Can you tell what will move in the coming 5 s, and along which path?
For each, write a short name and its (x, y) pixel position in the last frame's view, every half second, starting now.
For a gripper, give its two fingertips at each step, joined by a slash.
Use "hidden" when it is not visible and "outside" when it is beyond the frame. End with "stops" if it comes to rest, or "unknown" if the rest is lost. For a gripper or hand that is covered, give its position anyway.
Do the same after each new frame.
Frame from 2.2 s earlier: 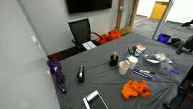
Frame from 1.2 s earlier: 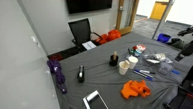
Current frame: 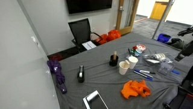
gripper: (180, 54)/(177, 59) (180, 54)/(177, 59) (179, 53)/(176, 57) (172, 58)/(168, 62) (159, 63)/(154, 66) (157, 63)/(152, 67) (156, 65)/(150, 69) (152, 72)/(146, 76) (149, 79)/(143, 84) (147, 82)/(142, 86) (147, 82)/(141, 87)

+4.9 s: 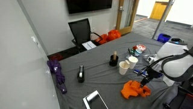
orange cloth: (135, 89) (135, 89) (135, 89) (135, 89) (135, 90) (136, 89) (139, 89) (140, 86) (140, 83) (142, 79) (148, 72)
gripper: (147, 82)/(141, 87) (147, 83)/(141, 88) (140, 85)/(133, 88) (138, 87)/(131, 90) (139, 89)/(134, 91) (137, 89)/(136, 90) (140, 89)/(140, 89) (140, 85)/(140, 85) (141, 83)/(141, 83) (144, 77)/(143, 77) (149, 70)/(149, 70)

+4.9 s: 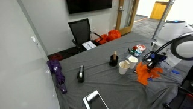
orange cloth: (147, 73) (152, 66) (153, 65) (153, 64) (156, 53) (157, 47) (156, 47) (164, 44) (171, 44) (173, 47) (172, 50)
gripper: (149, 71)/(148, 71) (154, 65)/(153, 65) (155, 63)/(154, 64) (155, 63)/(154, 63) (159, 52)/(159, 52) (158, 46)/(158, 46) (157, 46)/(157, 46) (165, 43)/(164, 43) (174, 41)/(173, 41) (175, 45)/(174, 46) (174, 49)/(173, 49)

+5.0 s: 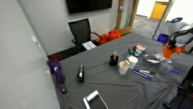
orange cloth: (172, 50) (172, 52) (172, 52) (173, 53) (174, 56) (172, 57) (170, 56) (170, 56) stops
gripper: (174, 49)/(173, 49) (174, 51)/(173, 51) (173, 51)/(173, 51) (175, 52)/(174, 53) (174, 57)/(174, 57) (170, 58)/(169, 59) (168, 56)/(167, 56) (170, 54)/(165, 56) (172, 52)/(164, 55) (172, 50)/(165, 54) (172, 50)/(164, 53)

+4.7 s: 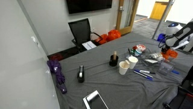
gripper: (172, 50)/(165, 53) (170, 52)/(163, 55) (170, 53)/(163, 55) (170, 51)/(163, 54) (172, 49)/(165, 51) (171, 49)/(166, 50) (169, 50)/(168, 50) (169, 49)/(169, 49) (170, 50)/(170, 50) (167, 53)/(167, 53) (164, 57)/(164, 57)

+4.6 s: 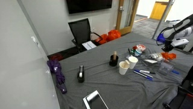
gripper: (166, 54)/(166, 54) (164, 57)/(164, 57) (164, 57)/(164, 57) (166, 55)/(166, 55) (166, 56)/(165, 56) (165, 56)/(165, 56) (165, 54)/(165, 54) (165, 51)/(165, 51) (163, 51)/(163, 51) (166, 52)/(166, 52) (175, 51)/(174, 52)

